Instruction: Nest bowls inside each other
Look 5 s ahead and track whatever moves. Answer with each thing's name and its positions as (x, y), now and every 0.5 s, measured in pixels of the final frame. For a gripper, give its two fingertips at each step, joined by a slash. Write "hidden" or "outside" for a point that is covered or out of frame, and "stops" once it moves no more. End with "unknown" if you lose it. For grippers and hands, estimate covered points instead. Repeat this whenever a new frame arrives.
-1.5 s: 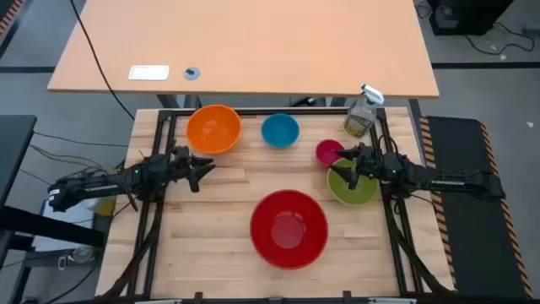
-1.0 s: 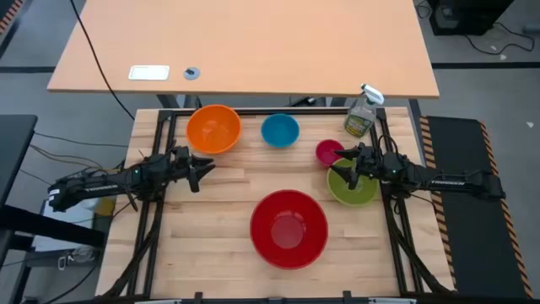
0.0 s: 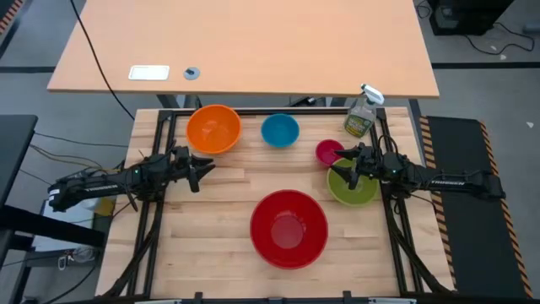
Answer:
orange bowl: (213, 129) (213, 129) (213, 129) (213, 129) (213, 129) (213, 129) (213, 129) (213, 129) (214, 131) (219, 138) (227, 145)
robot's left gripper: (214, 161)/(215, 166) (214, 161)/(215, 166) (211, 152)/(213, 157) (198, 138)/(197, 142) (175, 122)/(174, 126) (172, 109)/(174, 110) (176, 122)/(183, 122) (181, 128)/(190, 128) (182, 129)/(190, 129) (180, 156)/(191, 154) (190, 156)/(199, 156)
robot's right gripper: (330, 164)/(334, 152) (330, 164)/(334, 152) (337, 151)/(340, 139) (354, 128)/(354, 122) (324, 115)/(331, 110) (276, 109)/(284, 101) (250, 117)/(261, 108) (237, 120)/(248, 111) (236, 127)/(245, 120) (239, 125)/(241, 124) (240, 131)/(240, 131)

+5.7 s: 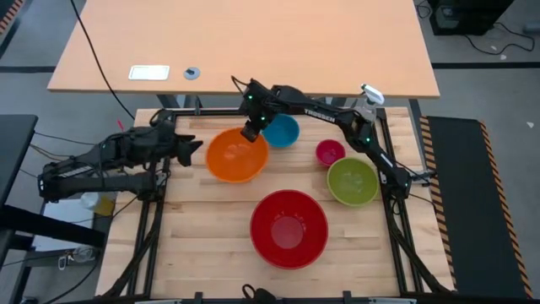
orange bowl: (237, 155) (262, 183) (284, 220) (288, 223) stops
robot's left gripper: (196, 137)/(203, 142) (195, 135)/(202, 140) (196, 134)/(203, 138) (201, 135)/(209, 139) (202, 134)/(210, 138) (202, 134)/(210, 138) (207, 135)/(214, 140) (215, 135)/(222, 139) stops
robot's right gripper: (246, 133)/(246, 133) (261, 151)/(261, 151) (276, 189)/(275, 188) (284, 198)/(284, 197) (285, 198)/(284, 195) (280, 201)/(279, 192) (297, 192)/(296, 181) (325, 172)/(328, 163) (343, 163)/(350, 155) (349, 164)/(357, 154) (351, 166)/(356, 158)

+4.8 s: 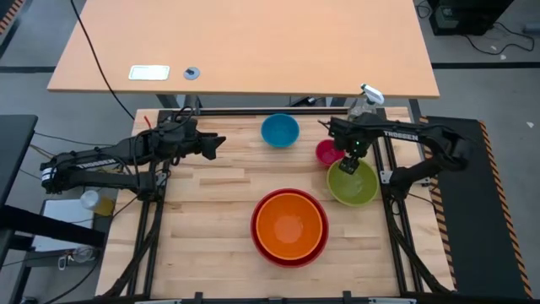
robot's right gripper: (351, 166)/(356, 156) (352, 165)/(355, 160) (352, 164)/(354, 162) (354, 163)/(355, 160) (352, 157)/(353, 155) (347, 157)/(349, 153) (351, 166)/(355, 157) (352, 168)/(355, 163) (351, 169)/(351, 168) (352, 162)/(352, 161) (351, 158)/(351, 158)

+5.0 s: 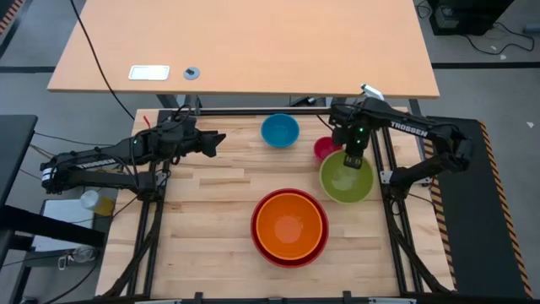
green bowl: (347, 177) (348, 176) (330, 188) (301, 212) (292, 223) stops
robot's left gripper: (218, 132)/(225, 134) (218, 132)/(225, 135) (219, 133)/(226, 137) (219, 131)/(225, 134) (220, 135)/(227, 138) (221, 136)/(227, 140) (225, 141)/(231, 144) (239, 151)/(247, 153) (243, 149)/(251, 149) (246, 136)/(254, 138) (255, 130)/(265, 130)
robot's right gripper: (351, 158)/(351, 158) (351, 157)/(351, 157) (336, 169)/(336, 168) (297, 191)/(297, 190) (288, 203)/(288, 202) (291, 206)/(289, 196) (295, 184)/(295, 170) (294, 141)/(297, 130) (310, 145)/(316, 137) (319, 153)/(325, 146) (315, 153)/(320, 146)

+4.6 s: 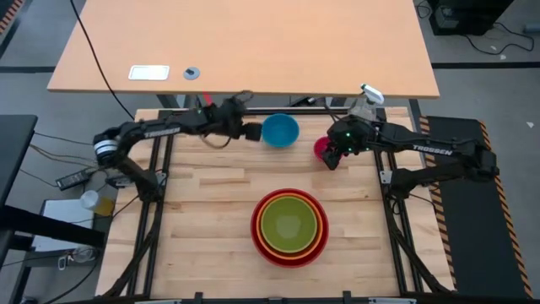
blue bowl: (280, 130) (280, 131) (279, 131) (279, 133) (280, 139) (280, 136) (278, 154) (286, 201) (292, 219) (290, 222) (289, 225)
robot's left gripper: (248, 131)/(256, 132) (255, 131)/(266, 131) (258, 135)/(268, 135) (263, 136)/(268, 136) (266, 135)/(267, 135) (268, 132)/(268, 132) (269, 141)/(270, 141) (276, 182)/(277, 182) (283, 205)/(283, 205) stops

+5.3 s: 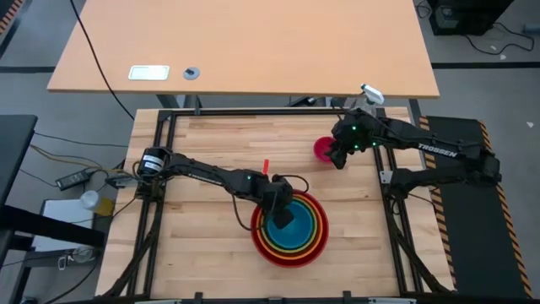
small pink bowl: (328, 149) (328, 149) (328, 149) (328, 149) (328, 150) (326, 151) (324, 152) (317, 154) (309, 184) (302, 200) (295, 211)
robot's left gripper: (282, 205)/(283, 206) (280, 201)/(285, 208) (278, 184)/(283, 192) (255, 174)/(260, 181) (235, 176)/(241, 181) (235, 170)/(241, 174) (241, 162)/(247, 167) (242, 160)/(248, 164) (241, 152)/(248, 155) (239, 147)/(246, 151) (240, 151)/(246, 156)
robot's right gripper: (324, 154)/(329, 147) (324, 159)/(328, 152) (333, 152)/(341, 147) (334, 146)/(343, 142) (335, 150)/(340, 147) (333, 148)/(334, 147) (331, 145)/(332, 145) (326, 146)/(326, 146) (312, 166)/(312, 166) (292, 202)/(292, 201) (290, 215)/(290, 212)

